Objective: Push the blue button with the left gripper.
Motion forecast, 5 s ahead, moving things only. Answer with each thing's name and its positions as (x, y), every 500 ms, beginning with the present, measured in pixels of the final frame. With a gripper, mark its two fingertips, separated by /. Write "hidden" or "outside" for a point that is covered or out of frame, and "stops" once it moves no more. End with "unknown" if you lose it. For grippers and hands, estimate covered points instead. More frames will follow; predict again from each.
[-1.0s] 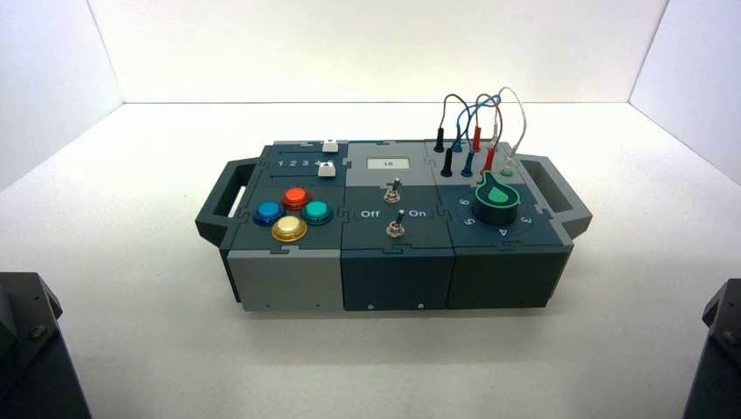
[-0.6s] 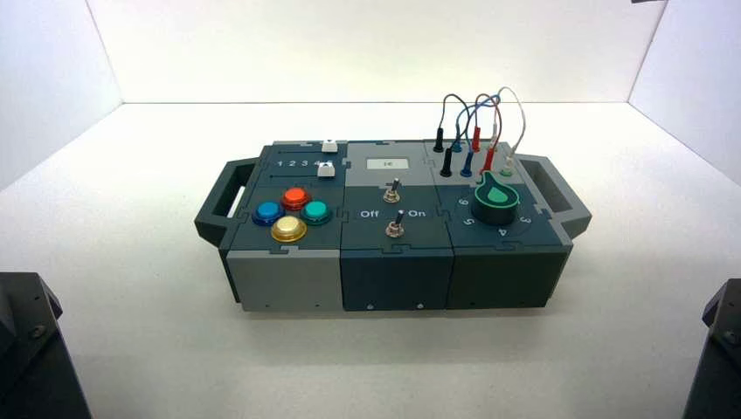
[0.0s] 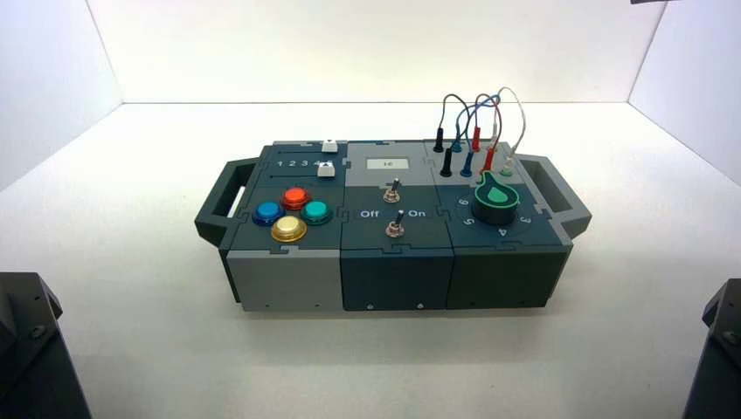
robot's left gripper: outside outside outside outside outside outside outside (192, 65)/(192, 65) (257, 164)/(257, 164) (260, 189)/(261, 190) (262, 215)/(262, 215)
robot's right gripper: outside outside outside outside outside outside outside (664, 9)/(664, 9) stops

